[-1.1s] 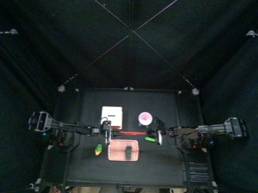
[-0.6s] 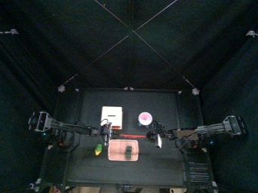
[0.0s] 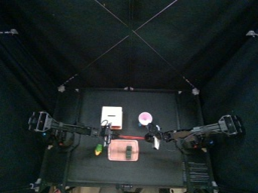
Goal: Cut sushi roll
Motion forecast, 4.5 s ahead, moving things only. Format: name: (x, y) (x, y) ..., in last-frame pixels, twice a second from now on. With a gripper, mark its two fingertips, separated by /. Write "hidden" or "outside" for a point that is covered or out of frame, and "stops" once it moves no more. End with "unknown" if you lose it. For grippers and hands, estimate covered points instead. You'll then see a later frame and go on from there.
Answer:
red knife: (131, 138) (131, 141) (132, 143) (131, 143) (131, 144) (132, 146) (132, 148) (132, 148) stops
robot's left gripper: (121, 138)/(121, 139) (121, 142)/(121, 142) (121, 144)/(121, 145) (121, 144)/(121, 145) (120, 144)/(120, 145) (122, 147)/(121, 147) (122, 149)/(122, 150) stops
robot's right gripper: (144, 138)/(144, 138) (143, 143)/(143, 142) (143, 145)/(143, 144) (143, 145)/(144, 144) (143, 146)/(143, 145) (144, 149)/(144, 148) (144, 150)/(144, 150) stops

